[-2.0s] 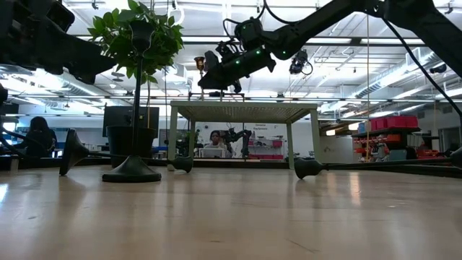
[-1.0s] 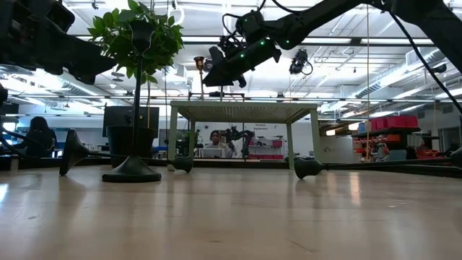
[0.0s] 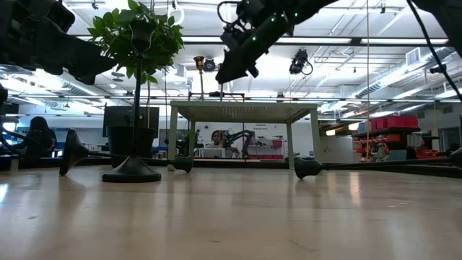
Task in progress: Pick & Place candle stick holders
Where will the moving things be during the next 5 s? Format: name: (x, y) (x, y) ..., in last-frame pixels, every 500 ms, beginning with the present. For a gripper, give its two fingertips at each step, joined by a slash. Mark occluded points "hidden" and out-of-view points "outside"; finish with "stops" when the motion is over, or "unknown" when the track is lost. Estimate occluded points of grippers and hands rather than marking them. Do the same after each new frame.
robot's right gripper: (216, 80)/(219, 82) (225, 76)/(228, 79) (245, 69)/(248, 71) (301, 100)/(303, 99) (358, 133)/(361, 135) (381, 160)/(384, 159) (384, 171)/(386, 171) (378, 170)/(381, 169) (376, 169)/(379, 169) (379, 183)/(381, 182) (374, 181)/(374, 181)

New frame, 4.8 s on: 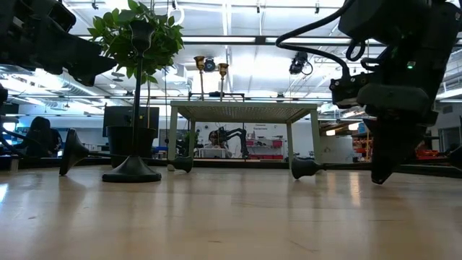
black candlestick holder: (382, 165) (372, 156) (326, 97) (280, 60) (256, 49) (237, 44) (216, 47) (203, 54) (201, 57) (202, 58) (200, 61)
robot's right gripper: (377, 182)/(378, 181) (360, 173)/(360, 173) (306, 107)/(306, 107) (258, 62)/(258, 63) (231, 33)/(231, 33) (222, 33)/(222, 33) (201, 41)/(201, 41) (189, 54)/(189, 55) (190, 56)/(190, 56) (192, 57)/(192, 57) (189, 60)/(189, 60)

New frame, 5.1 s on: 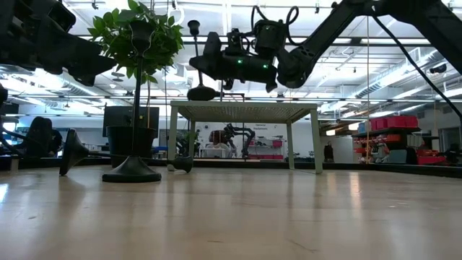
robot's left gripper: (117, 62)/(103, 50) (117, 62)/(103, 50) (117, 62)/(103, 50) (117, 62)/(103, 50) (117, 62)/(103, 50) (117, 62)/(103, 50) (117, 63)/(103, 51) (116, 63)/(102, 49) (121, 87)/(117, 74) (123, 107)/(126, 96) (116, 140)/(122, 130)
robot's right gripper: (189, 61)/(189, 61) (188, 65)/(189, 67) (185, 63)/(187, 66) (186, 65)/(188, 68) (186, 61)/(192, 67) (191, 58)/(198, 64) (195, 63)/(202, 68) (223, 52)/(229, 58) (260, 15)/(259, 29) outside/(273, 17) outside/(279, 12)

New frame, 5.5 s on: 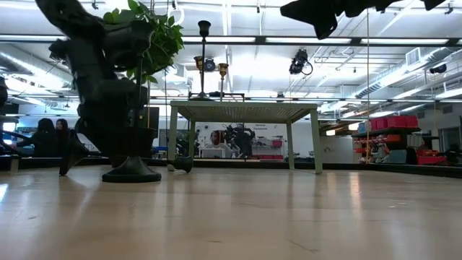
black candlestick holder: (125, 156) (125, 156) (125, 156) (123, 155) (126, 139) (130, 108) (142, 66) (160, 41) (177, 29) (194, 17) (203, 12)
robot's left gripper: (113, 158)/(122, 151) (108, 174)/(117, 169) (111, 173)/(114, 171) (110, 173)/(110, 173) (112, 161)/(112, 161) (127, 122)/(127, 122) (144, 84)/(144, 84) (169, 42)/(169, 42) (185, 7)/(185, 7) (211, 15)/(211, 15) (220, 17)/(220, 17)
robot's right gripper: outside/(282, 13) outside/(284, 15) outside/(284, 17) (291, 8)/(282, 26) (287, 19)/(282, 34) (286, 20)/(281, 35) (285, 21)/(281, 35) (275, 17)/(277, 31) outside/(254, 14) outside/(245, 8) outside

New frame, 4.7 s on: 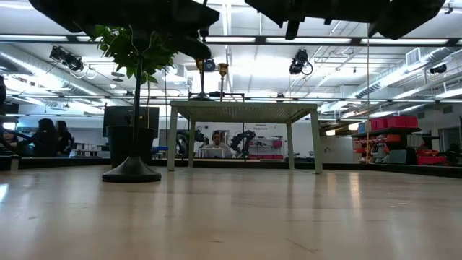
black candlestick holder: (201, 12) (204, 12) (204, 12) (204, 14) (204, 20) (204, 30) (206, 36) (218, 43) (230, 52) (235, 58) (235, 60)
robot's left gripper: (217, 16)/(217, 16) (220, 17)/(220, 17) (220, 16)/(220, 16) (220, 17)/(220, 16) (216, 26)/(216, 25) (212, 36)/(213, 31) (211, 39)/(213, 32) (199, 44)/(202, 39) (197, 44)/(198, 38) stops
robot's right gripper: outside/(245, 0) outside outside outside outside (209, 13)/(209, 13) (209, 18)/(209, 18) (219, 23)/(219, 23) (231, 43)/(231, 43) (233, 51)/(233, 51) (232, 56)/(232, 56)

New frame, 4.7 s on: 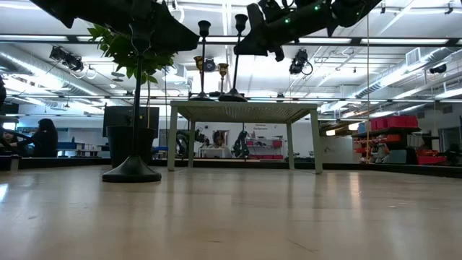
robot's left gripper: (196, 46)/(198, 40) (196, 47)/(198, 41) (196, 48)/(197, 42) (196, 48)/(197, 42) (196, 48)/(197, 42) (188, 53)/(190, 50) (178, 47)/(176, 40) (139, 79)/(133, 72) (139, 82)/(131, 74) (152, 92)/(147, 86) (152, 89)/(149, 86)
robot's right gripper: (234, 51)/(234, 51) (230, 58)/(231, 59) (229, 59)/(232, 61) (228, 60)/(234, 65) (243, 53)/(249, 58) (254, 37)/(257, 43) (258, 34)/(261, 40) (261, 34)/(264, 41) (264, 17)/(265, 27) (269, 2)/(268, 14) (269, 1)/(268, 14)

